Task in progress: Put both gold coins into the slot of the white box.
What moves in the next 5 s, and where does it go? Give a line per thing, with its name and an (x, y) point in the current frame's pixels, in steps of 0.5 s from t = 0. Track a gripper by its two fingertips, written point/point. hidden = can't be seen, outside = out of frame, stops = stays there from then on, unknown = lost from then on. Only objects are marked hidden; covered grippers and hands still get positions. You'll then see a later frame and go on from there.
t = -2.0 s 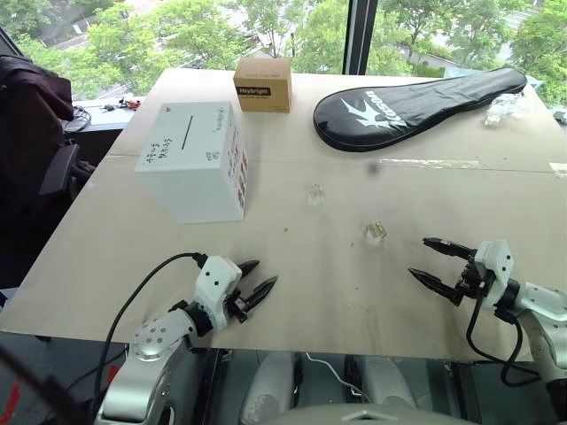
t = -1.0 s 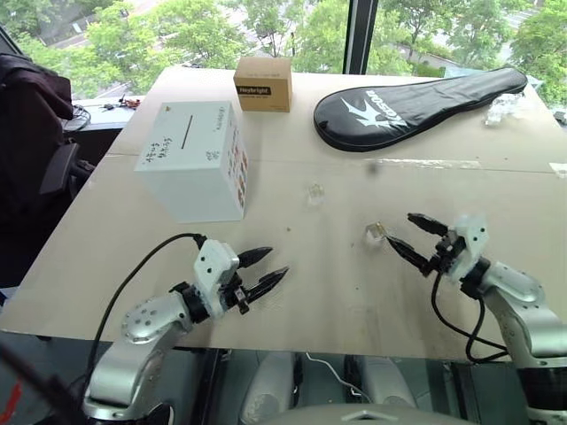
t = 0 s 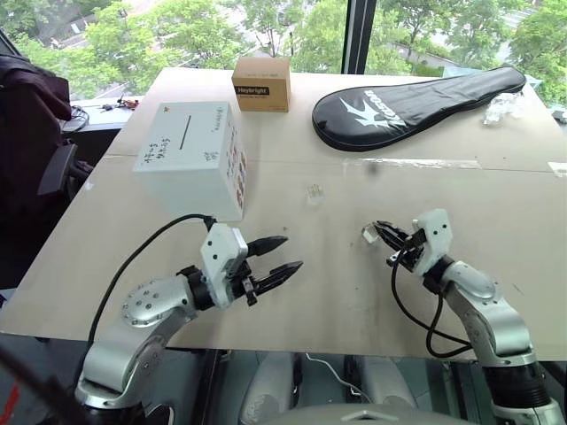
gold coin: (377, 227) (342, 166) (322, 156) (317, 160) (290, 137) (251, 104) hidden hidden hidden hidden hidden
left gripper: (288, 238)/(303, 261) (303, 172)/(317, 174) (307, 143)/(310, 143) (315, 146)/(318, 147) (287, 126)/(290, 127) (224, 101)/(227, 102) (167, 120)/(171, 120) (172, 123)/(176, 123) (177, 127)/(182, 127) (187, 135)/(194, 139) (220, 166)/(238, 186)
right gripper: (377, 221)/(373, 224) (346, 158)/(343, 162) (326, 148)/(324, 151) (320, 149)/(319, 154) (343, 143)/(335, 149) (370, 136)/(355, 150) (353, 135)/(343, 165) (351, 135)/(342, 165) (352, 136)/(342, 165) (350, 141)/(339, 169) (338, 164)/(323, 183)

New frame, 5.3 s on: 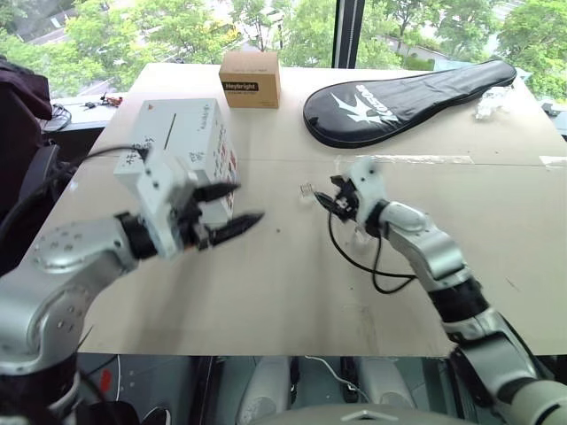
gold coin: (309, 188) (309, 188) hidden (320, 187) (326, 201) (328, 205) (326, 198) (305, 157) (284, 140) stops
clear plastic coin stand: (308, 194) (308, 194) (308, 192) (314, 191) (325, 206) (327, 211) stops
left gripper: (240, 185)/(264, 214) (230, 202)/(255, 227) (227, 203)/(253, 226) (231, 202)/(258, 225) (233, 201)/(260, 224) (233, 202)/(259, 225) (232, 203)/(258, 224) (253, 138)/(261, 141) (271, 126)/(275, 128) (276, 130)/(280, 131) (277, 132)/(280, 134)
right gripper: (331, 178)/(314, 192) (319, 181)/(307, 190) (311, 184)/(305, 189) (320, 183)/(309, 190) (333, 192)/(315, 207) (331, 191)/(313, 206) (326, 191)/(320, 197) (305, 149)/(301, 152) (286, 130)/(284, 134) (283, 127)/(281, 131) (282, 127)/(280, 131)

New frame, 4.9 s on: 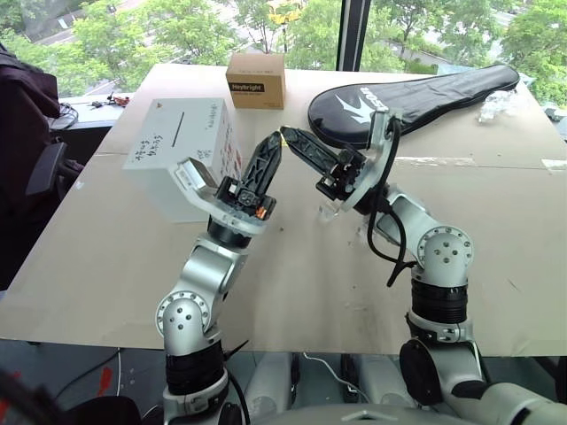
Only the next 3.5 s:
gold coin: (281, 139) (259, 131) (215, 103) (179, 116) (171, 132) (169, 137) hidden hidden
left gripper: (277, 132)/(281, 133) (252, 126)/(256, 128) (210, 96)/(214, 98) (176, 110)/(180, 111) (169, 127)/(173, 128) (167, 133)/(172, 133) (160, 126)/(176, 124) (149, 115)/(183, 112)
right gripper: (283, 127)/(281, 130) (298, 115)/(294, 117) (312, 112)/(302, 129) (312, 115)/(298, 146) (311, 115)/(296, 147) (313, 116)/(299, 150) (318, 119)/(305, 157) (320, 121)/(307, 160)

